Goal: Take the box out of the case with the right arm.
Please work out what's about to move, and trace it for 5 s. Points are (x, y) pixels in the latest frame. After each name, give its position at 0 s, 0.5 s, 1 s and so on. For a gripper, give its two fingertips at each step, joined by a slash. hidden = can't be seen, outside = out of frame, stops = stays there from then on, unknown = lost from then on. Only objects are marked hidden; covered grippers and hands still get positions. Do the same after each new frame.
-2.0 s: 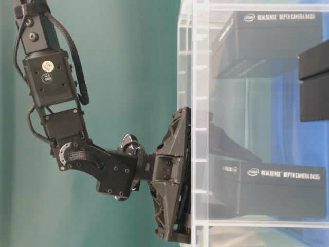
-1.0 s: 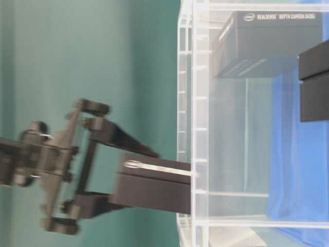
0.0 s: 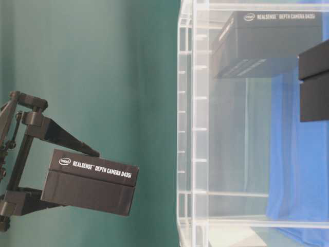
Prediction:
black RealSense camera box: (90, 182) (90, 182) (90, 183) (90, 183) (90, 183) (90, 183) (86, 189) (69, 207) (56, 214) (52, 217) (95, 223)
robot's right gripper: (74, 199)/(89, 156) (74, 200)/(89, 157) (73, 200)/(89, 157) (74, 200)/(89, 157) (73, 200)/(89, 157) (73, 200)/(89, 157) (71, 203)/(88, 159) (50, 228)/(73, 172) (20, 243)/(50, 170) outside/(41, 168) (8, 246)/(42, 167)

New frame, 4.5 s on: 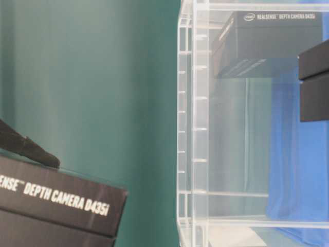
black RealSense camera box: (50, 217) (94, 223) (137, 229) (187, 232) (260, 221) (318, 212) stops
robot's right gripper: outside/(41, 168) (8, 246)/(42, 168) (11, 244)/(43, 165) outside/(163, 193) outside/(328, 205) outside outside/(325, 164) (153, 242)/(176, 141) (162, 152)/(167, 54) outside outside

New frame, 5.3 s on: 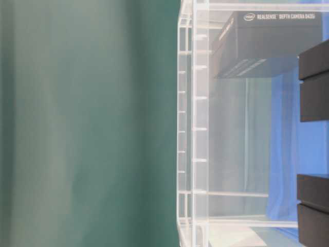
robot's right gripper: outside outside outside (141, 14)/outside (147, 75)/(156, 24) (147, 80)/(157, 22) (150, 85)/(161, 27) (150, 86)/(161, 27) (152, 86)/(163, 28) (154, 86)/(164, 28) (157, 87)/(167, 29)

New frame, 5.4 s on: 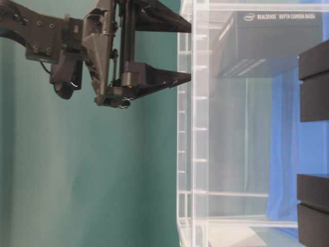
black RealSense camera box: (267, 45) (267, 47) (267, 49) (267, 49) (239, 48) (193, 48) (146, 48) (114, 47) (105, 46) stops
robot's right gripper: (184, 86)/(188, 28) (205, 87)/(212, 30) (233, 93)/(237, 35) (236, 84)/(239, 43) (233, 85)/(236, 44) (196, 81)/(200, 40) (114, 78)/(120, 38) (77, 75)/(83, 34) (73, 76)/(79, 35) stops

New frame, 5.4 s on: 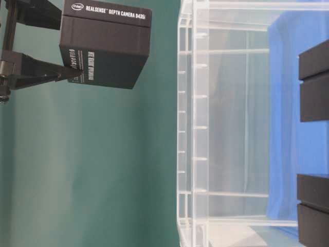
black RealSense camera box: (105, 44) (102, 43) (85, 13) hidden hidden hidden (206, 0) hidden hidden hidden hidden
robot's right gripper: (72, 74)/(79, 32) (68, 75)/(75, 32) (42, 36)/outside outside outside outside outside outside outside outside outside

